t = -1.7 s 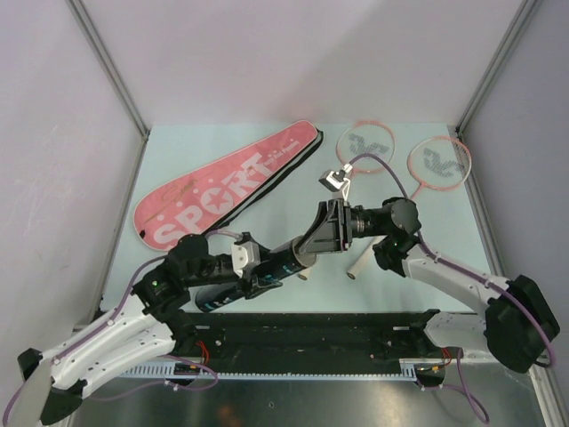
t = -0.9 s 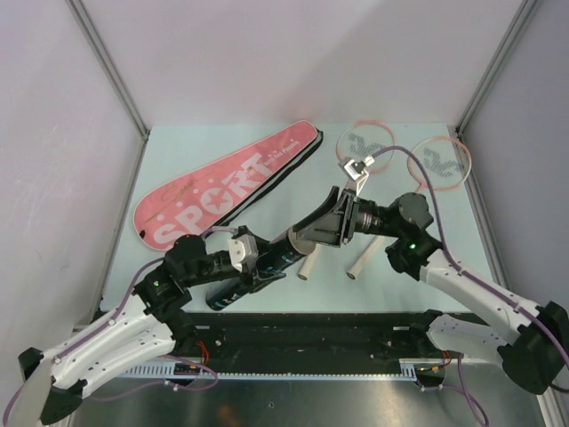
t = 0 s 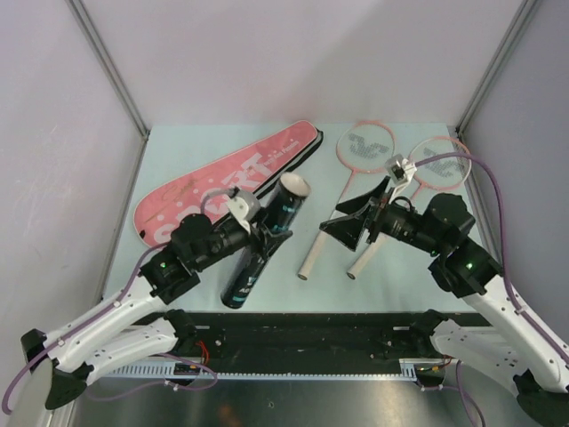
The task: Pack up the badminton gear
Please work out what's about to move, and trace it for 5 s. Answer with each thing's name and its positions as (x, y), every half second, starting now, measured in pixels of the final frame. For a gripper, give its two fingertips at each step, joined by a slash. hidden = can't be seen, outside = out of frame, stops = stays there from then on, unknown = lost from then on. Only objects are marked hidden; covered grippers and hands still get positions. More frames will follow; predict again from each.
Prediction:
black shuttlecock tube: (266, 240) (260, 228) (254, 219) (254, 224) (242, 218) (231, 212) (211, 254) (199, 279) stops
robot's left gripper: (275, 211)/(292, 230) (259, 177)/(277, 182) (257, 174)/(273, 178) (259, 181)/(274, 183) (246, 186)/(261, 186) (181, 207)/(198, 213) (118, 205)/(144, 231) (144, 203)/(171, 230) (148, 202)/(176, 228) (173, 185)/(207, 196) (241, 178)/(264, 180)
robot's right gripper: (318, 224)/(333, 207) (278, 262)/(294, 239) (265, 259)/(277, 237) (256, 243)/(268, 222) (244, 250)/(252, 233) (234, 235)/(243, 218) (222, 283)/(226, 262) (209, 294)/(208, 271) (210, 294)/(213, 265) (234, 234)/(251, 217) (288, 182)/(295, 189)

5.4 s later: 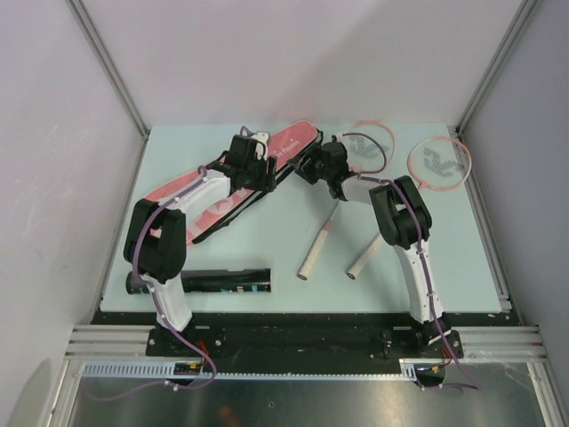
pink racket bag: (223, 187) (223, 187) (222, 185) (224, 182) (229, 175) (240, 170) (235, 178) (231, 187) (236, 186) (232, 177) (227, 169)
robot's left gripper: (258, 183)/(276, 186) (258, 173)/(276, 176) (249, 187)/(271, 187) (239, 193)/(260, 179) (243, 201)/(253, 179) (238, 184)/(241, 180) (231, 167)/(231, 167) (234, 169)/(234, 169) (235, 167)/(235, 167) (210, 167)/(230, 154) (221, 214)/(237, 194)
robot's right gripper: (289, 163)/(296, 171) (287, 160)/(293, 167) (282, 160)/(283, 161) (283, 149)/(283, 149) (290, 141)/(290, 141) (295, 160)/(295, 160) (286, 193)/(300, 202) (281, 194)/(302, 176) (270, 191)/(272, 188) (271, 161)/(271, 161) (262, 154)/(262, 154)

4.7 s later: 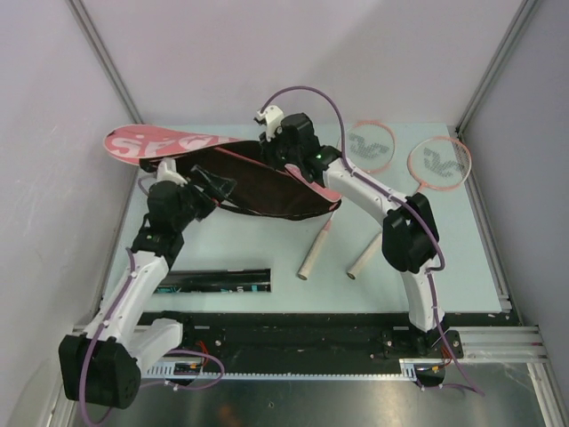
pink racket bag: (227, 172) (228, 168) (225, 160) (202, 171) (198, 180) (203, 179) (210, 180) (213, 181) (214, 181) stops
pink badminton racket: (413, 197) (413, 197) (413, 197) (413, 197) (413, 197) (413, 197) (413, 197) (413, 197) (414, 197) (401, 180) (360, 150)
robot's left gripper: (216, 197)/(233, 180) (226, 206)/(238, 191) (232, 186)/(232, 186) (225, 179)/(225, 179) (223, 184)/(223, 184) (224, 185)/(224, 185) (230, 186)/(230, 186) (234, 186)/(234, 186) (234, 186)/(234, 186) stops
robot's right gripper: (263, 156)/(263, 156) (263, 155)/(263, 155) (261, 154)/(261, 154) (268, 161)/(282, 158) (324, 167)/(350, 173) (384, 206)/(404, 221) (392, 206)/(406, 218) (395, 206)/(403, 213) (402, 213)/(402, 213) (397, 201)/(397, 201) (377, 183)/(377, 183)

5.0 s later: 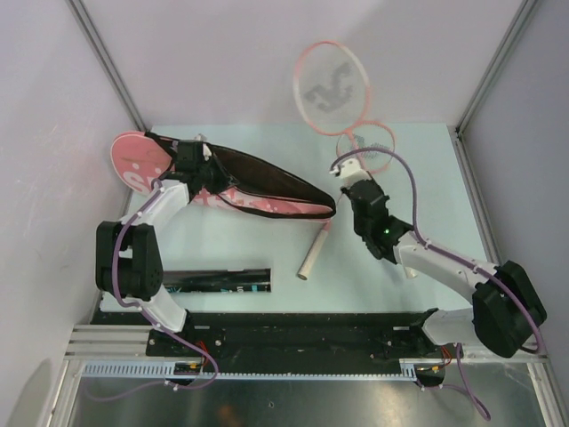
pink racket bag: (217, 178) (217, 178) (221, 181) (229, 188) (232, 195) (247, 187) (258, 186) (259, 191) (244, 194) (212, 196) (211, 190)
pink badminton racket: (356, 147) (317, 166) (296, 175) (267, 177) (241, 183) (242, 181) (249, 179) (250, 184) (234, 189) (204, 197) (204, 190)
robot's left gripper: (238, 183)/(238, 183) (238, 183)/(238, 183) (239, 184)/(239, 184) (247, 193)/(247, 193) (259, 201)/(259, 201) (261, 197)/(261, 197) (261, 193)/(261, 193) (259, 202)/(259, 202) (249, 200)/(249, 200) (236, 198)/(236, 198) (229, 195)/(229, 195)
robot's right gripper: (371, 181)/(371, 181) (345, 185)/(345, 185) (337, 194)/(337, 194) (301, 189)/(301, 189) (263, 193)/(263, 193) (264, 190)/(264, 190) (268, 189)/(268, 189) (268, 202)/(276, 195) (296, 156)/(326, 155) (333, 187)/(358, 202) (329, 198)/(342, 207)

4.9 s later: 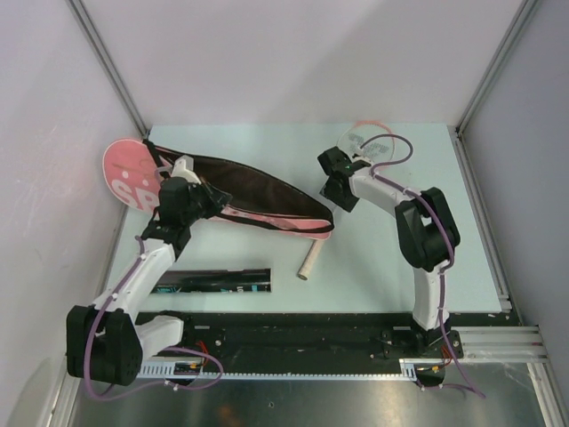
pink racket bag: (212, 189) (208, 192) (211, 190) (221, 186) (232, 184) (246, 191) (254, 187) (252, 194) (262, 198) (268, 195) (273, 191)
pink badminton racket: (204, 189) (201, 192) (205, 189) (214, 184) (225, 180) (238, 187) (247, 182) (245, 188) (255, 192) (261, 188) (266, 183)
pink badminton racket: (345, 190) (349, 190) (350, 164) (311, 156) (300, 185) (293, 200) (313, 192) (305, 200) (290, 206) (288, 199) (287, 193)
robot's left gripper: (229, 196)/(229, 196) (228, 196)/(228, 196) (231, 191)/(231, 191) (239, 189)/(239, 189) (253, 189)/(253, 189) (266, 191)/(266, 191) (266, 189)/(266, 189) (270, 195)/(270, 195) (280, 201)/(280, 201) (286, 199)/(286, 199) (289, 193)/(289, 193)
robot's right gripper: (331, 198)/(345, 207) (333, 206)/(337, 209) (356, 197)/(356, 197) (351, 177)/(351, 177) (341, 210)/(341, 210) (326, 214)/(326, 214) (339, 210)/(339, 210) (324, 218)/(324, 218) (308, 218)/(308, 218) (286, 207)/(286, 207) (291, 196)/(291, 196)

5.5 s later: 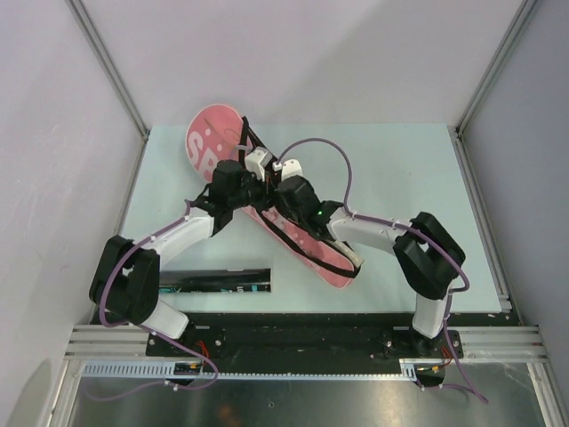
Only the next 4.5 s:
pink racket bag: (268, 195) (280, 204) (287, 208) (288, 208) (289, 204) (286, 200) (283, 203) (279, 212) (271, 217) (268, 219)
pink badminton racket: (260, 187) (272, 196) (281, 199) (282, 199) (283, 195) (280, 192) (274, 196) (269, 203) (262, 207) (260, 208)
pink badminton racket: (277, 194) (284, 200) (289, 202) (289, 202) (289, 198) (284, 195) (278, 199) (272, 204) (265, 209) (262, 210)
robot's left gripper: (285, 196)/(285, 196) (288, 199)/(288, 199) (295, 207)/(295, 207) (295, 207)/(295, 207) (295, 208)/(295, 208) (285, 195)/(285, 195) (279, 213)/(279, 213) (268, 216)/(268, 216) (260, 225)/(260, 225) (254, 228)/(254, 228)
robot's right gripper: (287, 201)/(287, 201) (288, 190)/(297, 190) (319, 193)/(341, 187) (321, 222)/(337, 219) (309, 209)/(316, 207) (312, 167)/(312, 167) (308, 194)/(308, 194) (290, 192)/(290, 192) (294, 197)/(299, 195) (291, 205)/(305, 197)

